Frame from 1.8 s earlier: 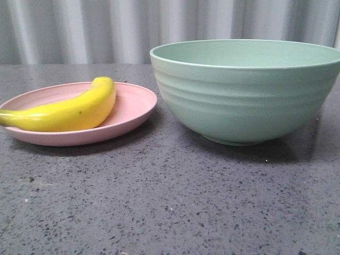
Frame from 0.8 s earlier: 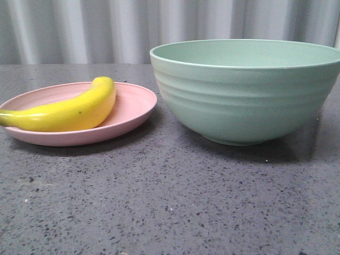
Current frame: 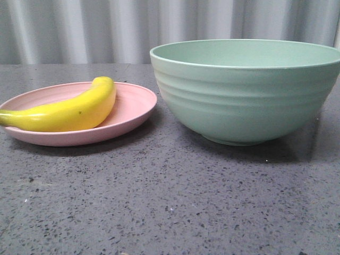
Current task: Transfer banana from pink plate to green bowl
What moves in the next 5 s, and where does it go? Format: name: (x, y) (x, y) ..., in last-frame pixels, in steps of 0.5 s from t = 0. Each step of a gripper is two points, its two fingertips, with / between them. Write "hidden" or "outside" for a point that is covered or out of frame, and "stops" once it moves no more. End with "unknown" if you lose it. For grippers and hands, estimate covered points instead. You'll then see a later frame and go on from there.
yellow banana: (71, 111) (71, 111) (71, 111) (71, 111) (71, 111) (71, 111) (71, 111) (72, 105) (74, 94) (96, 30) (148, 23)
left black gripper: outside outside outside outside outside (88, 107)/(49, 100) (95, 118)/(56, 106) (99, 117)/(61, 103) (99, 105)/(62, 92) (125, 39)/(87, 30) (183, 33)/(142, 25)

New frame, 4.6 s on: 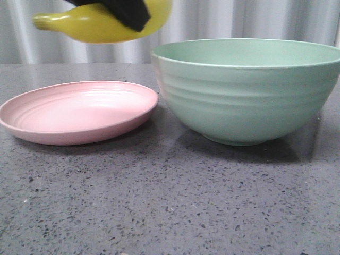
yellow banana: (110, 21) (158, 24) (162, 30) (166, 36) (208, 24) (229, 41) (240, 62) (238, 64) stops
left black gripper: (141, 30)/(102, 22) (194, 33)/(151, 26) (203, 32)/(160, 27) (212, 31)/(169, 27) outside outside outside outside outside outside outside
right black gripper: outside outside outside (214, 10)/(229, 24) outside outside (235, 7)/(271, 24) outside outside outside outside

